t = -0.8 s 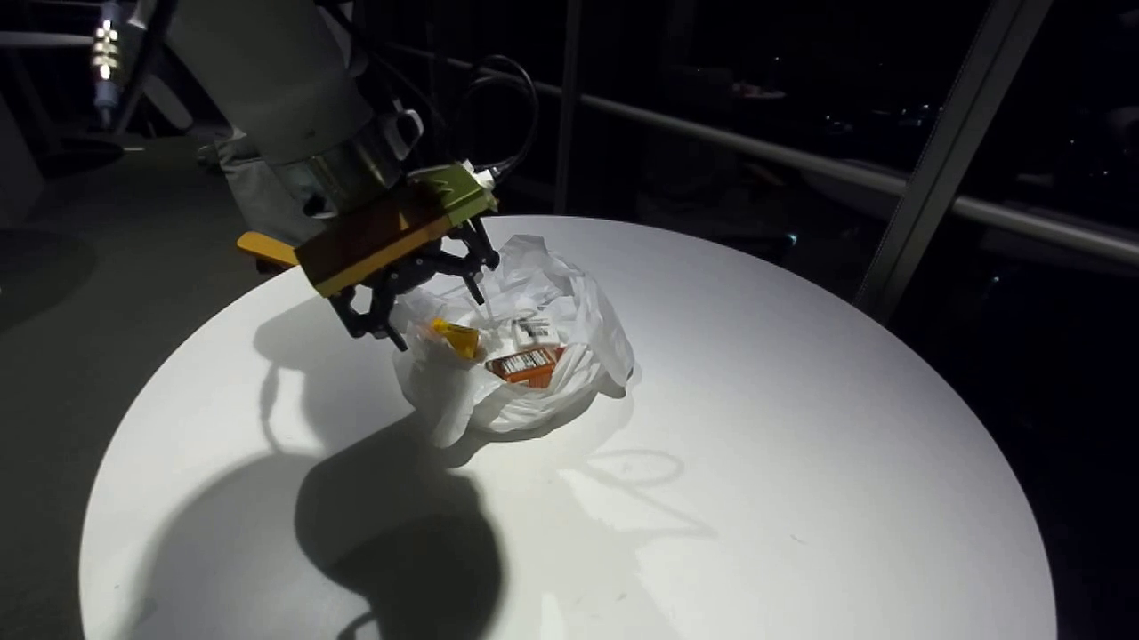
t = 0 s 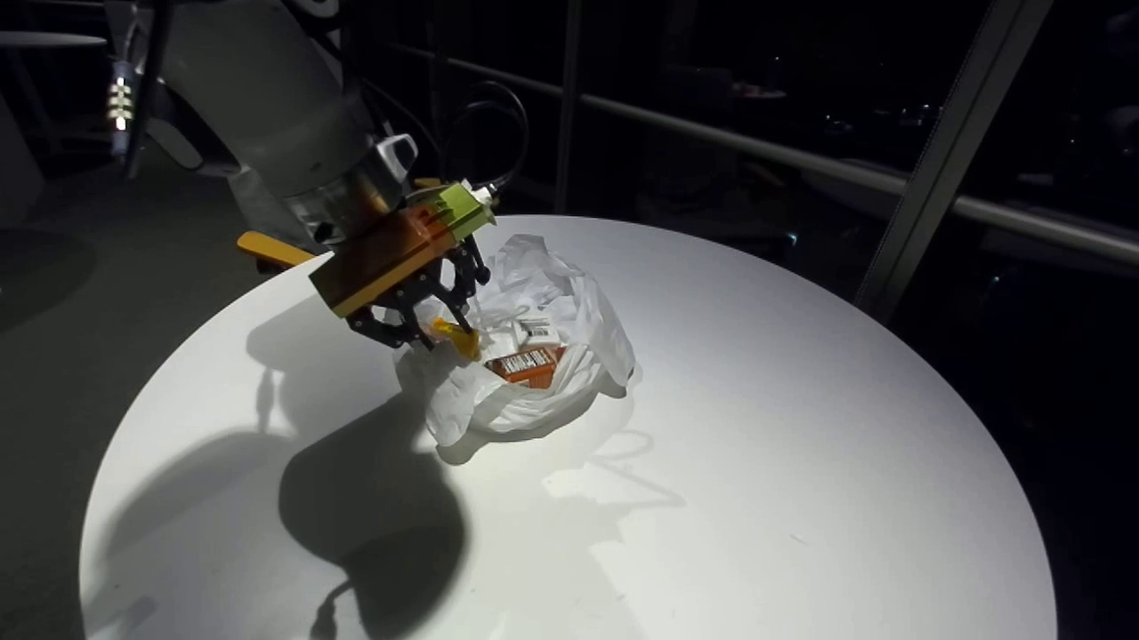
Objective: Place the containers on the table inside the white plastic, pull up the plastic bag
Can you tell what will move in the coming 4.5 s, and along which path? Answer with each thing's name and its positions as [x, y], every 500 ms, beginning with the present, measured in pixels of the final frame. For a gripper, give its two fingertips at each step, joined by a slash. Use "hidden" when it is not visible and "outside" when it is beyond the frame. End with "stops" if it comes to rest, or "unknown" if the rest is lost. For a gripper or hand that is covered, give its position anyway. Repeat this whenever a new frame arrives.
white plastic bag: [516, 343] [518, 346] [521, 331] [522, 297] [523, 263] [536, 226] [536, 202] stops
gripper: [467, 328]/[436, 351] [459, 358]/[458, 358] [483, 285]/[482, 286] [487, 154]/[486, 155] [491, 109]/[491, 109] [500, 60]/[499, 61] outside outside outside outside

